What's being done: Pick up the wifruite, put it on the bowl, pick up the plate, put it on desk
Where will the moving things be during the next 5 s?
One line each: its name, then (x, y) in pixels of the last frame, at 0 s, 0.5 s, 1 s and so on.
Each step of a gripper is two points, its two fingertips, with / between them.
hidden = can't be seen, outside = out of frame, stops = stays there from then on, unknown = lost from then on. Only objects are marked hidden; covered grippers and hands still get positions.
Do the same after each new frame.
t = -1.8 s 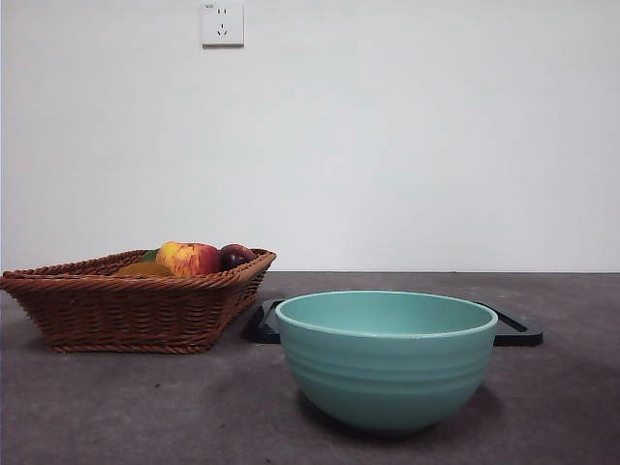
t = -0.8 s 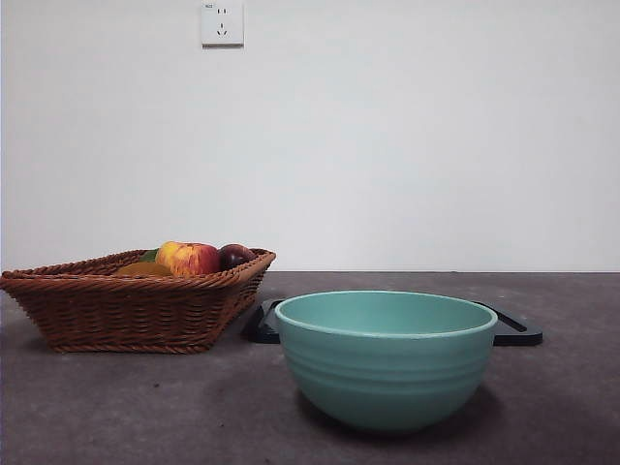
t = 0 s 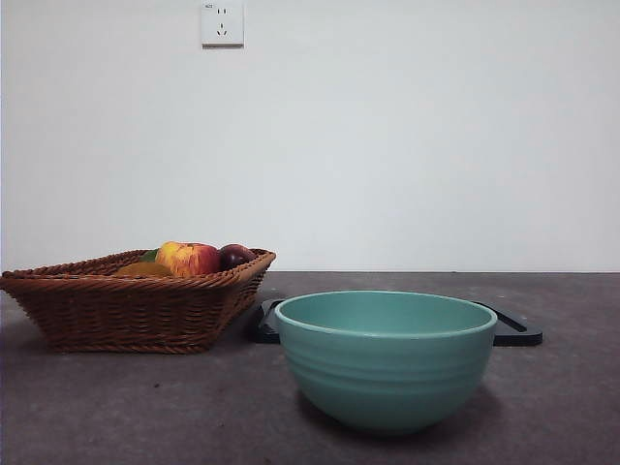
brown kiwifruit: (142, 283) (142, 283) (142, 283) (142, 283) (142, 283) (142, 283) (144, 277) (176, 178) (283, 149) (360, 273) (398, 339)
left gripper: outside outside outside outside (47, 142)/(115, 108) (111, 249)/(177, 245) (111, 282)/(174, 280) (147, 177)/(209, 175) (252, 149)/(323, 140) (326, 270)/(399, 278) (357, 330)/(428, 345)

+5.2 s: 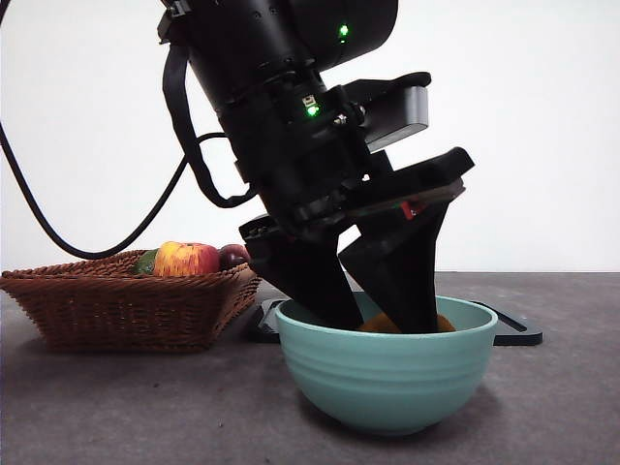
brown kiwifruit: (405, 343) (405, 343) (405, 343) (405, 343) (405, 343) (405, 343) (404, 343) (398, 320) (382, 222) (379, 267) (381, 285)
teal bowl: (386, 360) (386, 360) (386, 360) (386, 360) (386, 360) (386, 360) (386, 360) (386, 335) (368, 234) (368, 277) (370, 292)
left gripper: (360, 331)/(430, 346) (363, 164)/(429, 139) (156, 75)/(208, 38) (82, 95)/(116, 14) (75, 104)/(106, 13) stops
right gripper: outside outside outside outside (539, 138)/(602, 201) (492, 225)/(546, 256) (452, 315)/(482, 319) (441, 304)/(457, 303) (417, 213)/(431, 213) (410, 260)/(422, 260) (420, 224)/(438, 228)

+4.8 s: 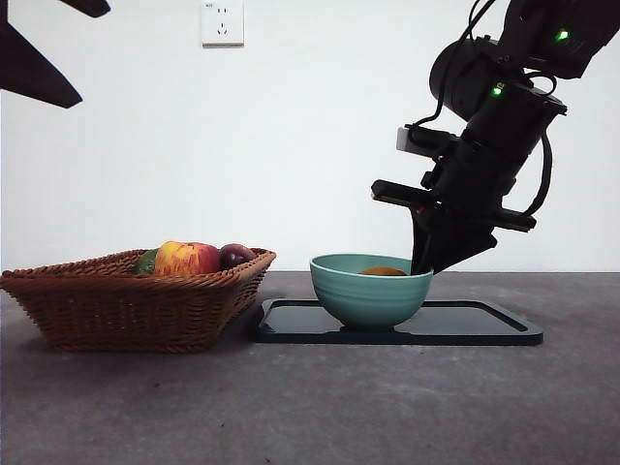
left gripper: (76, 104)/(107, 13) (76, 104)/(107, 13) (83, 99)/(112, 10) (87, 97)/(115, 9) (87, 97)/(115, 9) (131, 73)/(163, 3) (244, 91)/(282, 48) (324, 177)/(365, 156) (353, 248)/(395, 244) (356, 275)/(397, 274) (360, 282)/(400, 283)
right gripper: (414, 276)/(425, 276) (427, 160)/(453, 168) (477, 43)/(508, 55) (538, 34)/(567, 59) (556, 52)/(585, 84) (554, 52)/(584, 84) (550, 42)/(580, 78) outside outside outside outside

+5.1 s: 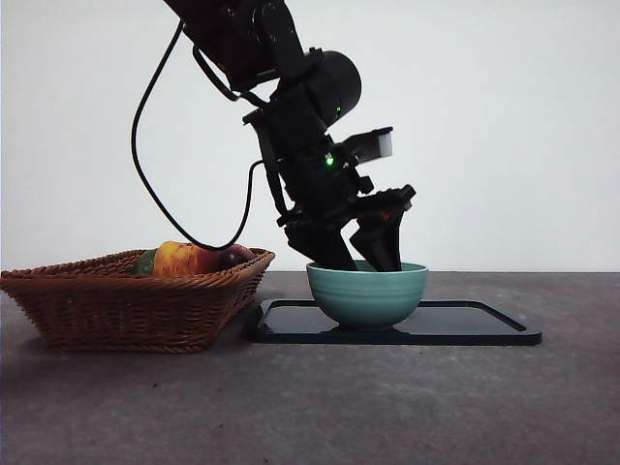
brown kiwifruit: hidden hidden hidden hidden (299, 67) (217, 80) (168, 177) (145, 239) (138, 279) (140, 292) (140, 292)
left gripper: (360, 283)/(401, 284) (364, 289)/(395, 290) (360, 267)/(391, 266) (336, 160)/(373, 153) (277, 60)/(318, 48) (192, 66)/(238, 63) (143, 161)/(193, 163) (120, 227)/(172, 228) (114, 271)/(164, 272) (107, 286)/(168, 289) (99, 251)/(172, 248)

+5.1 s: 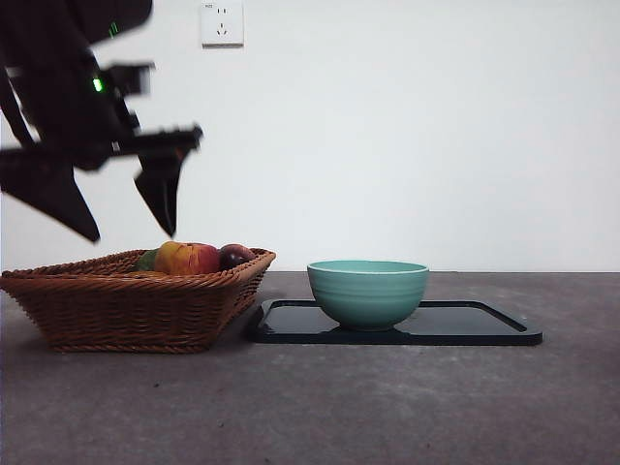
teal bowl: (368, 294) (368, 294) (368, 294) (368, 294) (368, 294) (368, 294) (367, 283) (363, 229) (412, 73) (415, 122) (370, 318)
left gripper: (97, 240)/(172, 235) (102, 148)/(172, 117) (101, 63)/(160, 0) (91, 54)/(150, 0) stops
right gripper: outside outside outside outside outside (429, 185)/(480, 200) (400, 236)/(442, 245) (407, 208)/(421, 210) (466, 50)/(480, 58) (473, 87)/(495, 91) (425, 273)/(442, 275)

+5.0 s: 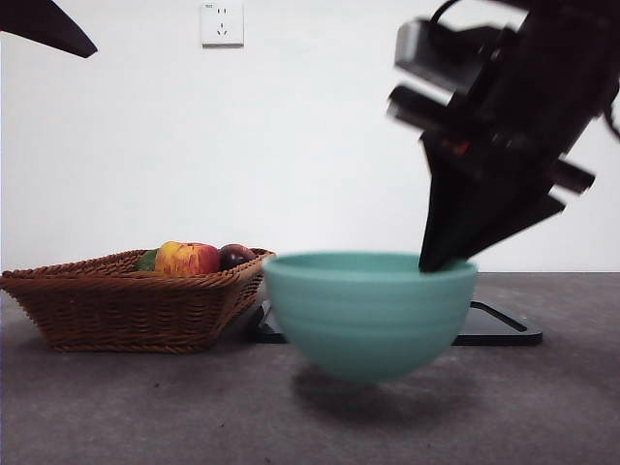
teal bowl: (370, 315) (371, 358) stops
left gripper: (92, 53)/(150, 0) (92, 53)/(150, 0) (92, 53)/(150, 0) (92, 53)/(150, 0) (92, 53)/(150, 0) (105, 23)/(124, 2) (108, 15)/(116, 3) outside outside outside outside
right gripper: (425, 270)/(442, 272) (417, 302)/(448, 304) (416, 202)/(473, 219) (463, 45)/(517, 82) (512, 12)/(562, 57) (540, 20)/(559, 36) (541, 21)/(550, 30) stops

